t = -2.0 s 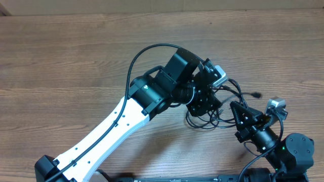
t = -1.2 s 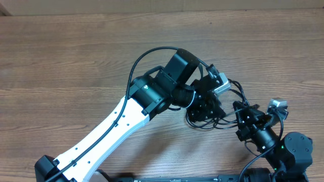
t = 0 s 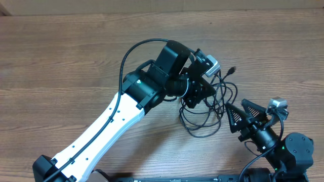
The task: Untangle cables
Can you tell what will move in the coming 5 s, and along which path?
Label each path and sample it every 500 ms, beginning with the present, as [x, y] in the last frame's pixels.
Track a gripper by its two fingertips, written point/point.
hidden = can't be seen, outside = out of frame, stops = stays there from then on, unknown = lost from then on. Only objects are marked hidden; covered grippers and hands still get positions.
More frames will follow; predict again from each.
black cable with silver plug: [209, 104] [214, 105] [221, 108] [222, 109] [210, 103] [209, 95] [202, 88] [205, 90] [205, 101] [209, 113] [210, 115]
thin black cable: [206, 110] [210, 110] [216, 112] [217, 113] [208, 110] [206, 106] [200, 100] [200, 102] [200, 109] [206, 119] [208, 121]
black looped USB cable: [213, 105] [219, 105] [226, 108] [227, 108] [219, 107] [223, 104] [210, 97] [209, 97] [210, 106] [215, 116] [215, 117]
robot's left gripper: [215, 93]/[215, 93] [227, 96]/[227, 96] [239, 104]/[239, 104] [238, 104]/[238, 104] [206, 93]/[206, 93] [210, 83]/[210, 83] [209, 79]/[209, 79] [211, 83]/[211, 83] [213, 98]/[213, 98] [225, 116]/[225, 116] [228, 123]/[228, 123]
robot's right gripper: [228, 104]/[242, 100] [228, 104]/[239, 100] [229, 104]/[237, 101] [234, 102]/[234, 102] [236, 103]/[236, 103] [257, 112]/[257, 112] [248, 102]/[270, 112] [231, 100]/[250, 100] [226, 103]/[246, 99] [226, 102]/[248, 93] [234, 95]/[259, 90]

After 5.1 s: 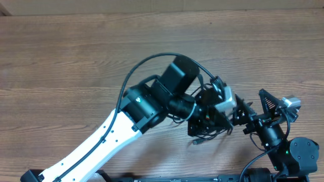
black cable with silver plug: [210, 115] [218, 118] [205, 110] [186, 99] [175, 90] [135, 88] [95, 86] [69, 86] [63, 90] [59, 93] [55, 95]
thin black cable: [208, 121] [218, 125] [219, 124] [216, 118] [213, 114] stops
black looped USB cable: [215, 117] [226, 121] [230, 115] [228, 113] [226, 114] stops
robot's left gripper: [231, 128]/[231, 128] [222, 131]/[222, 131] [197, 122]/[197, 122] [172, 100]/[172, 100] [162, 90]/[162, 90] [124, 73]/[124, 73] [60, 68]/[60, 68] [6, 93]/[6, 93] outside outside outside
robot's right gripper: [235, 95]/[260, 90] [248, 91]/[275, 93] [258, 91]/[286, 98] [264, 90]/[293, 101] [258, 94]/[285, 104] [248, 99]/[274, 106] [242, 103]/[268, 109] [238, 105]/[262, 110] stops

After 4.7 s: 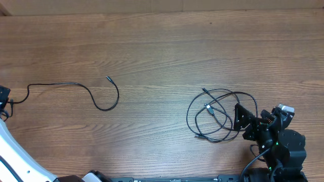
black cable with silver plug: [58, 93] [53, 97] [43, 115] [40, 109] [53, 94] [45, 98] [43, 105] [48, 115] [51, 120] stops
robot's left gripper: outside outside outside outside [56, 68]/[56, 68] [43, 88]/[43, 88] [21, 119]/[21, 119] [11, 135]/[26, 107] [34, 110]/[53, 88] [76, 91]/[101, 80] [144, 83]/[166, 88]

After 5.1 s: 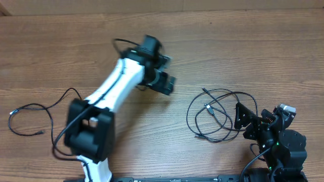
thin black cable: [213, 114] [213, 114] [213, 114] [213, 114] [210, 113] [199, 99] [182, 76] [178, 71] stops
black looped USB cable: [226, 114] [226, 114] [226, 114] [226, 114] [226, 114] [218, 105] [203, 76] [199, 70] stops
robot's left gripper: [155, 86]/[176, 92] [186, 92]/[203, 105] [183, 86]/[200, 99] [185, 90]/[198, 101] [190, 98]/[190, 98] [189, 56]/[189, 56] [168, 3]/[168, 3] [160, 33]/[182, 45] [179, 64]/[197, 77] [183, 73]/[199, 86] [186, 72]/[200, 83]
robot's right gripper: [239, 104]/[263, 110] [239, 105]/[262, 111] [238, 106]/[262, 112] [238, 106]/[262, 112] [238, 107]/[262, 113] [238, 108]/[261, 114] [238, 108]/[261, 114] [238, 108]/[261, 114] [237, 109]/[261, 115] stops

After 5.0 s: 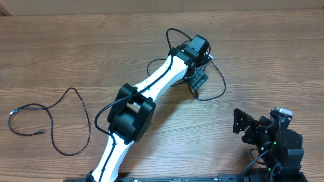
thin black cable: [178, 71] [178, 72] [178, 72] [181, 72] [183, 73] [183, 74] [181, 76] [180, 76] [175, 70] [163, 57] [152, 43]
black looped USB cable: [199, 70] [201, 71] [202, 71] [202, 74] [202, 78] [202, 79] stops
robot's left gripper: [186, 72]/[200, 83] [186, 73]/[200, 84] [192, 79]/[194, 81] [192, 78]/[192, 78] [209, 42]/[210, 42] [209, 30]/[212, 34] [191, 55]/[199, 61] [183, 80]/[195, 85] [196, 77]/[196, 77] outside outside

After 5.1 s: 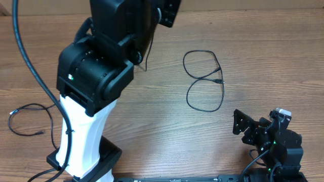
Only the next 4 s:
thin black cable: [150, 40] [122, 46] [82, 48] [59, 55] [58, 54] [59, 53] [60, 51] stops
robot's left gripper: outside outside outside [3, 26]/[3, 26] [17, 39]/[31, 27] [31, 41]/[48, 24] [85, 30]/[105, 22] [157, 39]/[174, 51] [191, 56]/[196, 76]

